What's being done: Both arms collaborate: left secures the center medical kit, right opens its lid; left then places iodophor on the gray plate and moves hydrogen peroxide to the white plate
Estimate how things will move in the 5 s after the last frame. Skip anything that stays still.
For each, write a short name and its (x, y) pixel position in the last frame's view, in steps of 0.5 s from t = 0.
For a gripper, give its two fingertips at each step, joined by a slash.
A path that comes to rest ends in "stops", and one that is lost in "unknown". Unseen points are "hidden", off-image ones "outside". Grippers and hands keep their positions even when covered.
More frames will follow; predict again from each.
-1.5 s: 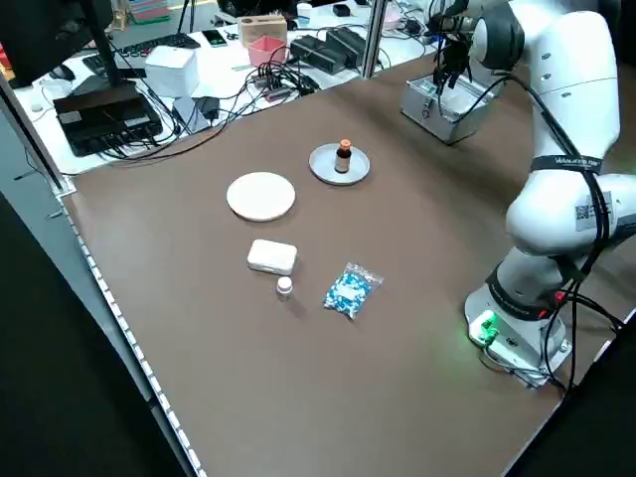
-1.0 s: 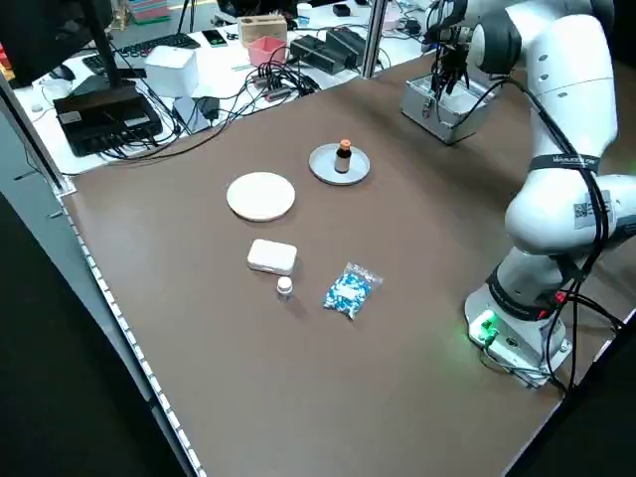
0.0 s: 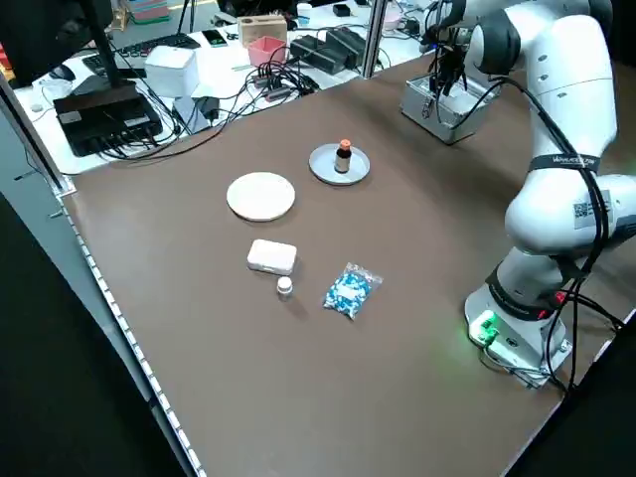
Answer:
small white bottle with teal label: hidden hidden hidden hidden hidden hidden (428, 62) (414, 59) (384, 59) (360, 59) hidden
black robot gripper: (435, 100)/(447, 94) (436, 100)/(446, 95) (436, 99)/(445, 96) (436, 99)/(445, 96) (436, 95)/(444, 92) (436, 80)/(443, 76) (434, 67)/(441, 62) (420, 65)/(427, 58) (389, 63)/(398, 56) (357, 65)/(367, 58) (317, 80)/(331, 74)

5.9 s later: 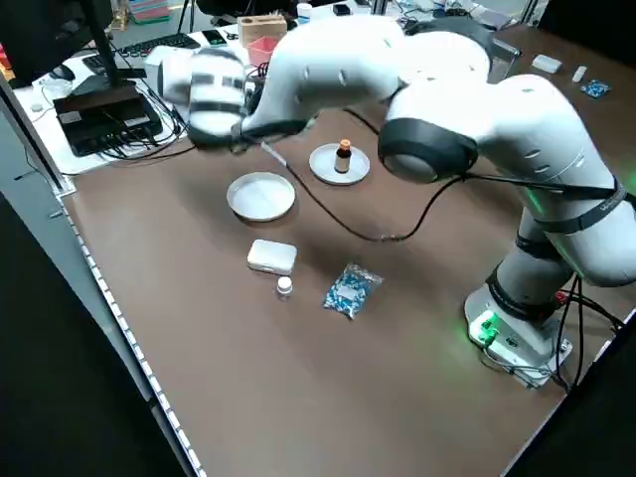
black robot gripper: (248, 105)/(267, 101) (248, 143)/(268, 139) (249, 165)/(269, 162) (251, 179)/(269, 176) (252, 187)/(270, 184) (250, 191)/(272, 186) (245, 190)/(275, 184) (241, 187)/(280, 178) (248, 150)/(309, 142) (277, 131)/(327, 122) (311, 115)/(344, 105)

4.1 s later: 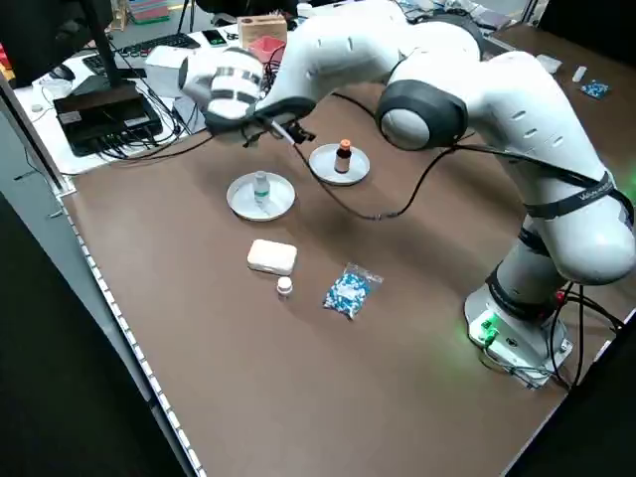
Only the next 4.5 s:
black robot gripper: (248, 145)/(313, 137) (282, 129)/(330, 120) (315, 113)/(346, 102) (342, 94)/(361, 83) (342, 64)/(366, 54) (343, 34)/(372, 26) (344, 21)/(375, 13) stops

